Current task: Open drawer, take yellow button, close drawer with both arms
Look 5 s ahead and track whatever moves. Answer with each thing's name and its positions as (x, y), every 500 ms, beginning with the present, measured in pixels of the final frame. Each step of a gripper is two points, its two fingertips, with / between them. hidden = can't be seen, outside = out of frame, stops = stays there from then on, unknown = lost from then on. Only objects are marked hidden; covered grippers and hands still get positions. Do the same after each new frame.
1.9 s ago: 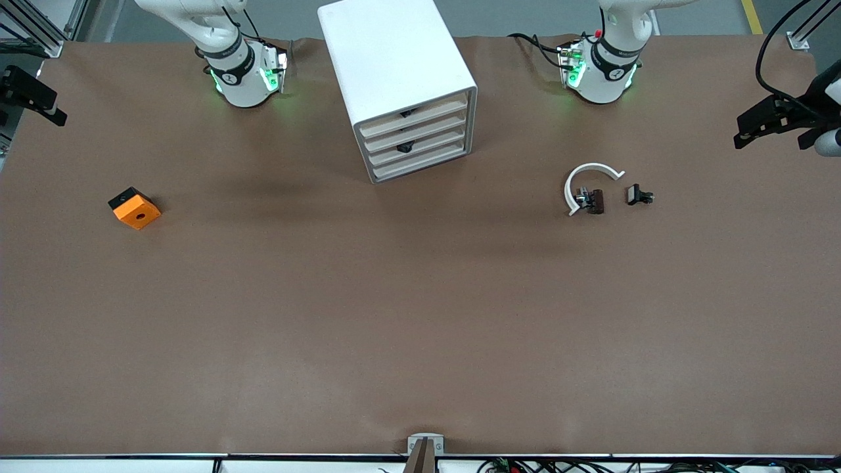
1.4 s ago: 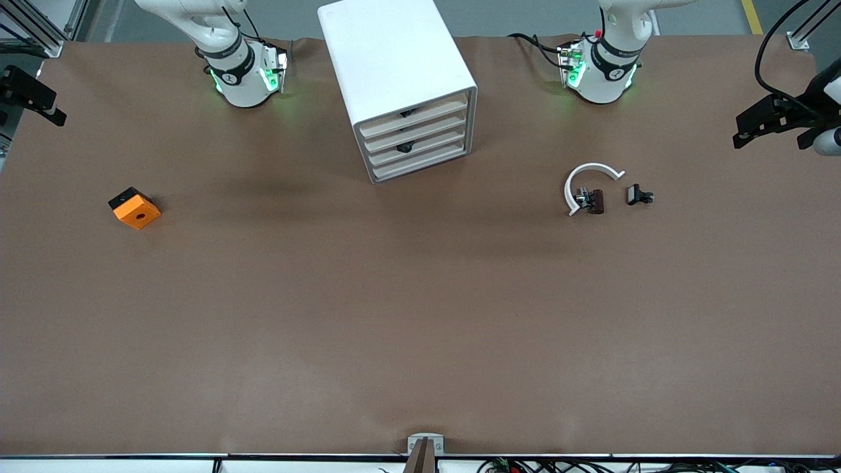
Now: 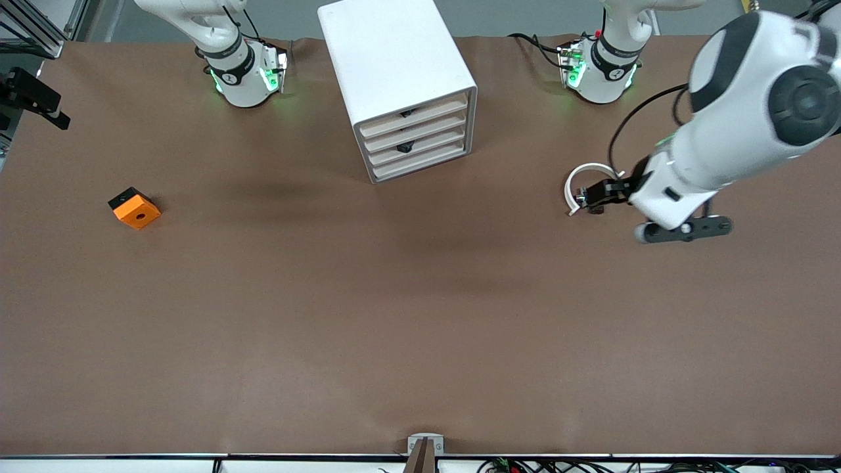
robot's left gripper: (593, 204)/(640, 198) (526, 211)/(567, 198) (482, 205)/(516, 180) (464, 206)/(486, 172) (460, 214)/(471, 176) (470, 201)/(477, 164) (467, 196)/(471, 162) (456, 178)/(460, 147) (439, 151)/(442, 125) (429, 133)/(429, 114) (425, 123)/(425, 113)
robot's right gripper: (10, 125)/(66, 125) (4, 114)/(62, 113) outside/(55, 110) outside/(52, 110) (1, 112)/(62, 110) (14, 115)/(74, 110) stops

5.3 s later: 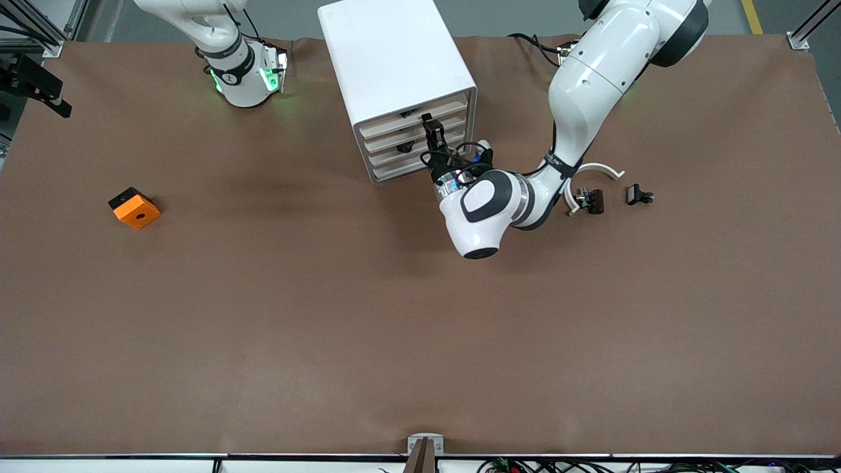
white cabinet drawer: (406, 91) (410, 102) (417, 119) (424, 136) stops
yellow push button with black body: (411, 106) (416, 114) (424, 131) (432, 148) stops
robot's left gripper: (425, 118)/(425, 114) (431, 131)/(431, 128) (446, 158)/(446, 154) (447, 172)/(447, 166) (467, 220)/(468, 189) (520, 266)/(530, 224) (578, 261)/(605, 226) (621, 260)/(659, 235) (673, 248)/(719, 232) (703, 220)/(753, 210) (708, 190)/(757, 183)
robot's right gripper: (10, 116)/(68, 113) (11, 117)/(68, 114) (11, 123)/(68, 121) (39, 157)/(91, 155) (70, 187)/(117, 185) (119, 181)/(164, 192) (245, 153)/(284, 175) (339, 123)/(373, 148) (399, 130)/(432, 151) (405, 137)/(437, 158) (407, 146)/(438, 167)

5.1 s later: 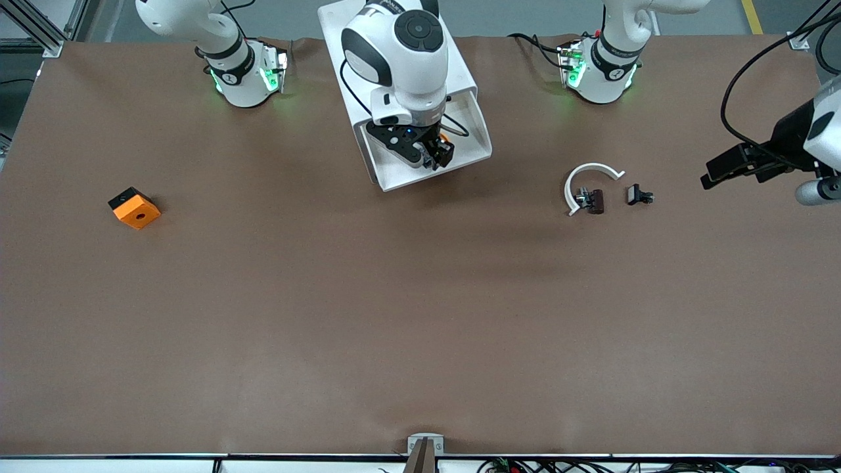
yellow push button with black body: (432, 150) (436, 151) (406, 166) (359, 190) (281, 233) (208, 234) (179, 242) (187, 249) (192, 251) stops
robot's left gripper: (705, 185)/(755, 178) (698, 180)/(748, 175) (698, 179)/(749, 174) (692, 178)/(744, 174) (697, 179)/(749, 174) (706, 178)/(759, 172) (702, 177)/(755, 171) (689, 186)/(741, 180) (690, 188)/(741, 182) (689, 191)/(739, 186) (686, 180)/(736, 174)
robot's right gripper: (409, 149)/(436, 167) (417, 155)/(430, 164) (415, 165)/(429, 175) (343, 198)/(360, 206) (265, 247)/(283, 251) (194, 249)/(210, 249) (165, 256)/(180, 256) (176, 261)/(191, 261) (179, 263)/(200, 262) (164, 260)/(198, 257) (114, 234)/(151, 232)

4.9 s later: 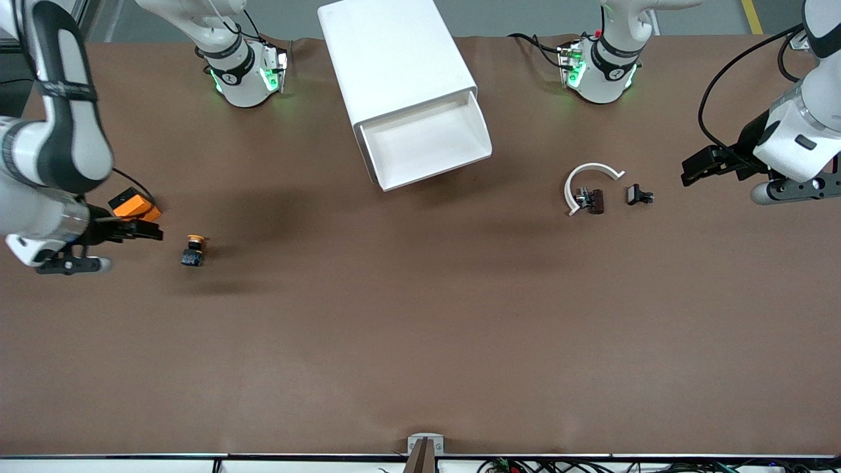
robot's left gripper: (686, 181)/(736, 176) (685, 178)/(735, 172) (685, 179)/(735, 173) (679, 191)/(729, 185) (663, 193)/(714, 189) (637, 191)/(687, 189) (606, 233)/(650, 232) (522, 218)/(563, 214) (461, 186)/(499, 177) (436, 175)/(473, 164) (429, 168)/(465, 157)
robot's right gripper: (120, 237)/(158, 235) (80, 204)/(120, 204) (50, 183)/(94, 185) (17, 170)/(68, 174) (34, 166)/(83, 168) (22, 149)/(74, 150) (18, 131)/(70, 133) stops

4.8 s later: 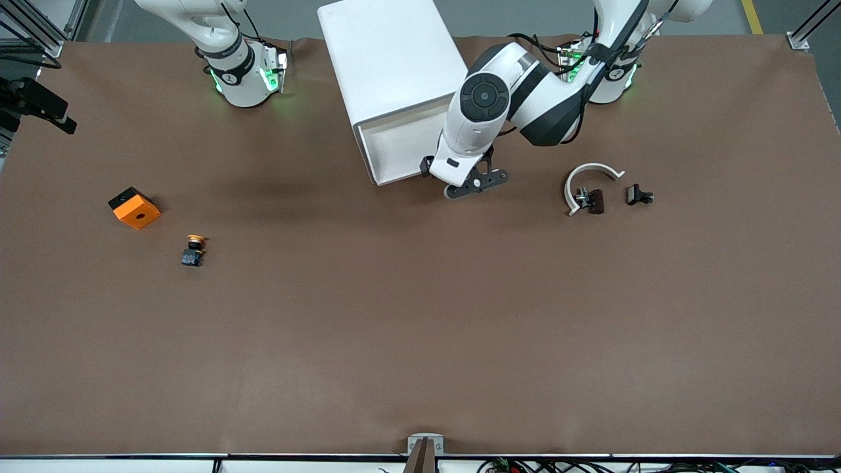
white cabinet drawer: (422, 131) (414, 112) (408, 98) (406, 91) stops
robot's left gripper: (434, 174)/(470, 163) (421, 155)/(457, 145) (416, 134)/(452, 125) (415, 134)/(451, 125) (464, 201)/(502, 188) (541, 253)/(576, 232) (601, 260)/(641, 241) (655, 252)/(702, 241) (715, 195)/(773, 196) (727, 158)/(787, 162) (722, 154)/(782, 158)

